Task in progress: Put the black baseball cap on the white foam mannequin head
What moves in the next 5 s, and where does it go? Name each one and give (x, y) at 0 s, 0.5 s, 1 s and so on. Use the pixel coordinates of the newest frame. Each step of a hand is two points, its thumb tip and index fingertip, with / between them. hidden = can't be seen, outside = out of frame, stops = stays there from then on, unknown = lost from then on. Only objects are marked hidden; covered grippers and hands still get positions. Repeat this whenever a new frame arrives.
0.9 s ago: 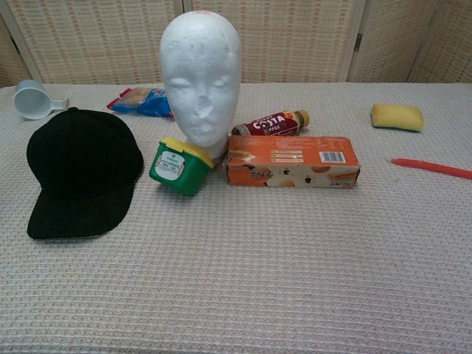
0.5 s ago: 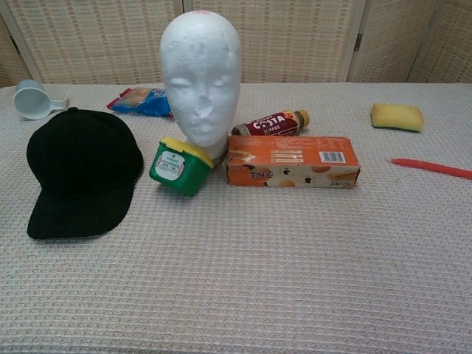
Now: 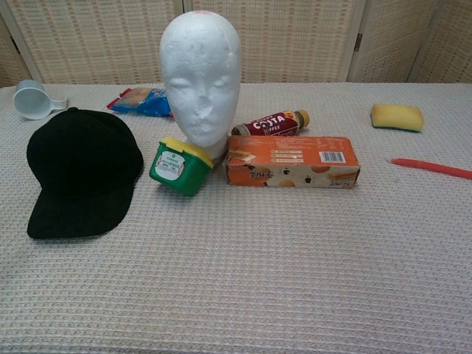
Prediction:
black baseball cap: (84, 173) (84, 173) (84, 173) (84, 172) (83, 172) (80, 169) (83, 156) (82, 139) (78, 117) (77, 103) (100, 64)
five-fingered robot hand: outside (14, 305)/(40, 249) (63, 272)/(71, 241) (77, 246)/(82, 225) (72, 236)/(72, 223) (63, 231)/(60, 220) (58, 217)/(59, 206) (42, 181)/(41, 173) (29, 140)/(21, 136) (27, 93)/(18, 86) (41, 27)/(37, 10)

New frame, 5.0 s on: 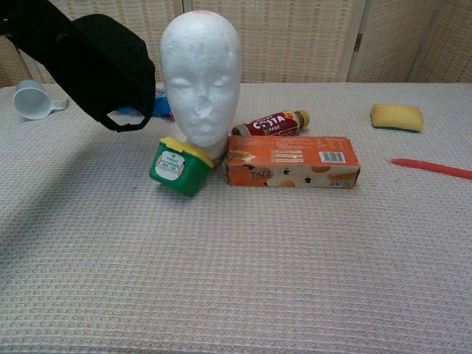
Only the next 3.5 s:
black baseball cap: (100, 64) (118, 24) (155, 0) (218, 0) (223, 9) (199, 30) (190, 43) (189, 45)
five-fingered robot hand: (41, 27)/(37, 10) outside outside outside outside (105, 35)/(103, 18) (90, 67)/(67, 31) outside

